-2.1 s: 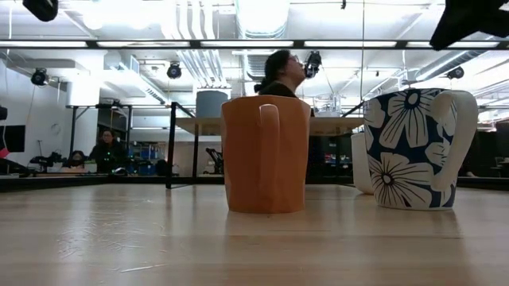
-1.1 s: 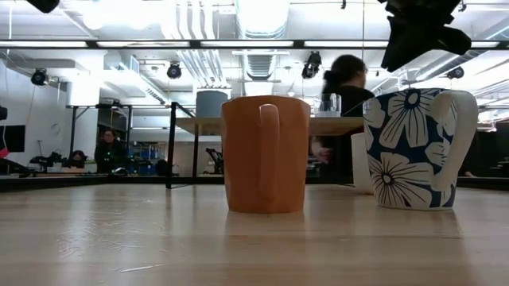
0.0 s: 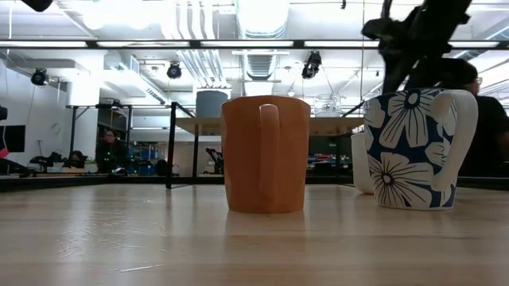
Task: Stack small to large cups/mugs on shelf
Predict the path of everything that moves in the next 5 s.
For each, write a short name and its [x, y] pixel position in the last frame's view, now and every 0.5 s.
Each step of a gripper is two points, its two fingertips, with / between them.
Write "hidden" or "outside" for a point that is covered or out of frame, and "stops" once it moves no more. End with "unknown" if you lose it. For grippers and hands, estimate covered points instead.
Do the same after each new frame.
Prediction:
robot's right gripper: [383, 105]/[395, 110] [355, 102]/[368, 107] [359, 99]/[372, 104] [360, 101]/[373, 105] [362, 104]/[375, 108] [372, 113]/[386, 117] [401, 120]/[416, 123] [401, 135]/[415, 135] [397, 137]/[410, 138] [400, 143]/[409, 143] [398, 146]/[405, 146]

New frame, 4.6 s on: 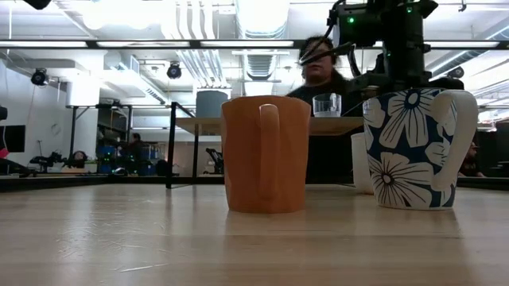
white mug: [382, 164] [379, 164] [379, 164] [383, 163] [367, 125] [351, 87] [330, 79] [308, 78] [291, 80] [298, 88] [299, 89]
robot's right gripper: [401, 144]/[410, 144] [398, 147]/[405, 147] [399, 147]/[403, 147] [402, 146]/[403, 146] [391, 134]/[391, 134] [365, 83]/[365, 83] [354, 66]/[354, 66] [309, 69]/[309, 69] [300, 73]/[300, 73] [306, 80]/[306, 80] [306, 81]/[306, 81]

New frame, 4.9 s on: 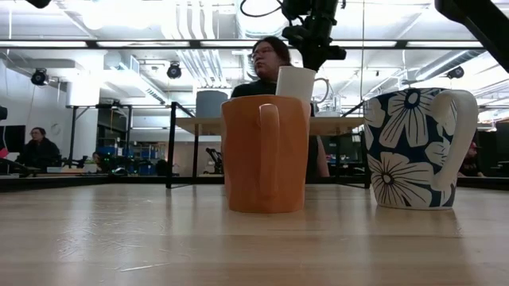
robot's right gripper: [306, 81]/[306, 81] [304, 80]/[305, 80] [311, 91]/[311, 91] [311, 92]/[311, 92] [309, 92]/[309, 92] [307, 90]/[308, 90] [304, 90]/[306, 90] [303, 80]/[305, 81] [299, 63]/[299, 63] [291, 54]/[291, 54] [282, 83]/[282, 83]

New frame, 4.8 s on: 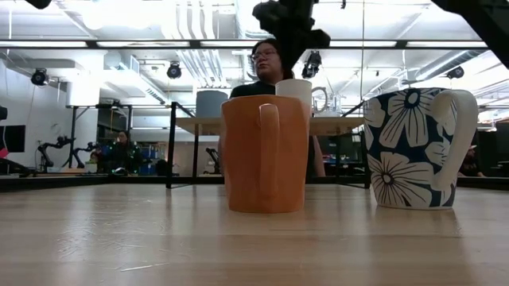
robot's right gripper: [286, 72]/[286, 72] [285, 94]/[285, 94] [288, 96]/[288, 96] [290, 99]/[290, 99] [291, 97]/[291, 97] [302, 102]/[302, 102] [306, 107]/[306, 107] [307, 107]/[307, 107] [306, 108]/[306, 108] [302, 108]/[302, 108] [298, 109]/[298, 109]

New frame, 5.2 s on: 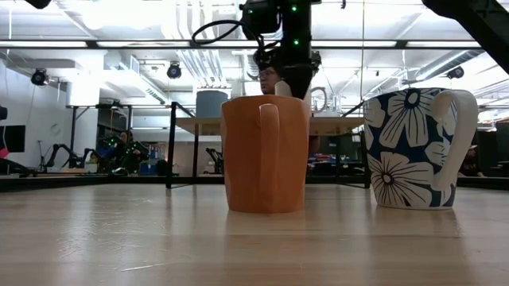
robot's right gripper: [297, 109]/[297, 109] [296, 111]/[296, 111] [294, 111]/[294, 111] [295, 111]/[295, 111] [293, 111]/[293, 111] [292, 112]/[292, 112] [289, 111]/[289, 111] [247, 53]/[247, 53] outside outside outside

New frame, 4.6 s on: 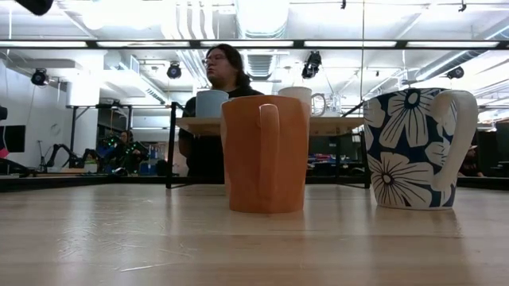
orange mug: [266, 154] [266, 154] [266, 154] [266, 154] [266, 154] [266, 154] [266, 154] [265, 154] [265, 154] [265, 153] [248, 152]
robot's left gripper: outside outside outside [143, 58]/[123, 39] [184, 59]/[158, 46] [211, 50]/[191, 48] [223, 55]/[201, 53] [235, 113]/[216, 115] [235, 108]/[214, 111] [223, 112]/[206, 114] [200, 129]/[196, 129]

